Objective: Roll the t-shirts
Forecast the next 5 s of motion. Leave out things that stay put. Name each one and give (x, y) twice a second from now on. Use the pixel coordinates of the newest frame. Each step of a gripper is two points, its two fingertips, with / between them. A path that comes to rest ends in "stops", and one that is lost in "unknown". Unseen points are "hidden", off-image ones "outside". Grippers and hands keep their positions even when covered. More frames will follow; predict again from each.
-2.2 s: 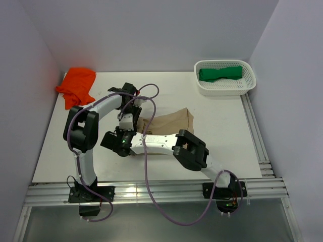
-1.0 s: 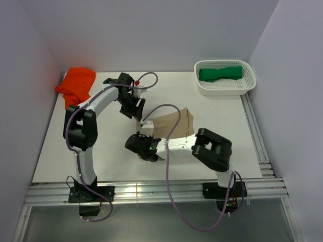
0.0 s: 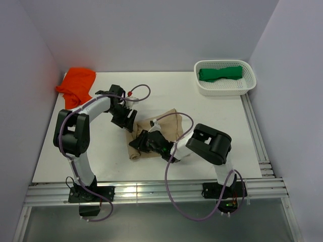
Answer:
robot's left gripper: (123, 128)/(132, 131) (128, 125)/(136, 129) (129, 126)/(130, 126) (127, 124)/(131, 126) (119, 117)/(128, 118) (123, 132)/(129, 132) (128, 130)/(131, 129) (129, 128)/(132, 128) (129, 127)/(132, 128) (129, 127)/(133, 128) (128, 126)/(135, 127)
robot's right gripper: (130, 143)/(132, 144) (130, 143)/(132, 144) (130, 142)/(132, 142) (130, 142)/(132, 142) (131, 143)/(132, 144) (131, 143)/(132, 144) (131, 142)/(133, 145) (134, 140)/(140, 144) (125, 135)/(134, 136) (126, 140)/(135, 139) (130, 144)/(137, 143)

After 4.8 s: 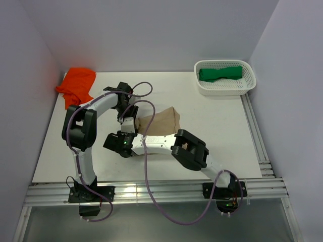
tan t-shirt: (159, 134) (158, 135) (155, 135) (153, 135) (153, 135) (153, 135) stops
robot's left gripper: (128, 127)/(134, 128) (128, 112)/(136, 113) (125, 124)/(133, 125) (129, 126)/(135, 126) (131, 127)/(137, 127) (131, 126)/(137, 127) stops
robot's right gripper: (128, 143)/(136, 142) (133, 145)/(138, 145) (132, 141)/(135, 142) (131, 141)/(133, 143) (132, 140)/(137, 143) (132, 139)/(140, 140) (127, 135)/(133, 135) (130, 142)/(137, 142) (130, 146)/(139, 145) (135, 146)/(144, 145) (141, 147)/(151, 146)

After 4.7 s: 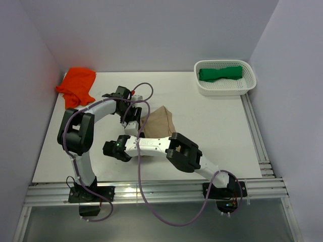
tan t-shirt: (155, 134) (155, 134) (149, 134) (142, 135) (141, 135) (141, 135) (141, 135) (141, 135) (142, 135) stops
robot's left gripper: (133, 127)/(139, 128) (132, 127)/(140, 128) (129, 118)/(137, 120) (126, 123)/(134, 124) (117, 115)/(127, 117) (117, 130)/(125, 131) (119, 128)/(127, 129) (123, 128)/(130, 128) (126, 127)/(133, 128) stops
robot's right gripper: (139, 147)/(148, 146) (143, 148)/(150, 146) (142, 146)/(147, 147) (133, 148)/(135, 149) (132, 147)/(134, 149) (129, 145)/(130, 147) (128, 145)/(130, 147) (128, 145)/(129, 147) (130, 142)/(138, 145) (122, 131)/(130, 133) (126, 139)/(136, 139)

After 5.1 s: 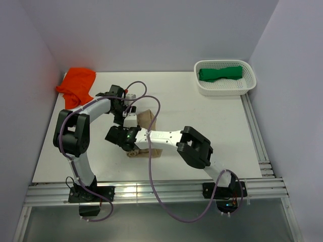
robot's left gripper: (126, 126)/(134, 127) (126, 116)/(135, 117) (124, 114)/(132, 116) (126, 122)/(134, 123) (131, 123)/(137, 125) (131, 123)/(137, 125) (131, 123)/(138, 125) (131, 122)/(140, 125) (134, 125)/(142, 129) (135, 128)/(142, 131) (135, 128)/(143, 131)
robot's right gripper: (126, 140)/(135, 140) (130, 143)/(135, 143) (132, 142)/(135, 143) (130, 141)/(132, 144) (128, 137)/(137, 141) (125, 134)/(135, 136) (132, 139)/(137, 139) (139, 143)/(142, 143) (144, 145)/(146, 146) (142, 144)/(149, 146) (142, 137)/(153, 140)

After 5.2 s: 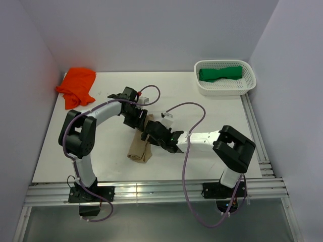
tan t-shirt: (142, 139) (142, 139) (142, 139) (142, 139) (141, 139) (141, 139) (144, 139) (161, 113) (205, 88) (226, 78) (224, 80)
robot's left gripper: (135, 128)/(143, 131) (135, 128)/(143, 131) (134, 127)/(142, 130) (134, 127)/(142, 130) (134, 127)/(142, 130) (136, 123)/(145, 126) (112, 103)/(122, 105) (98, 118)/(108, 119) (99, 118)/(109, 119) (101, 120)/(110, 121) (102, 122)/(111, 123)
robot's right gripper: (143, 134)/(155, 139) (140, 133)/(152, 137) (138, 133)/(150, 136) (137, 133)/(148, 136) (137, 133)/(145, 136) (140, 135)/(144, 136) (143, 135)/(146, 137) (158, 112)/(161, 115) (208, 83)/(210, 87) (229, 72)/(231, 76) (225, 76)/(227, 80)

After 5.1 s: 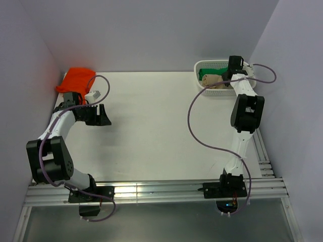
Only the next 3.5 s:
robot's left gripper: (102, 123)/(111, 123) (102, 124)/(111, 124) (102, 124)/(111, 124) (103, 124)/(111, 124) (103, 123)/(112, 123) (98, 115)/(108, 116) (92, 111)/(104, 112) unknown
robot's right gripper: (224, 78)/(226, 82) (222, 80)/(223, 84) (219, 79)/(221, 86) (218, 76)/(221, 86) (221, 69)/(225, 81) (213, 71)/(222, 84) (195, 112)/(207, 119) unknown

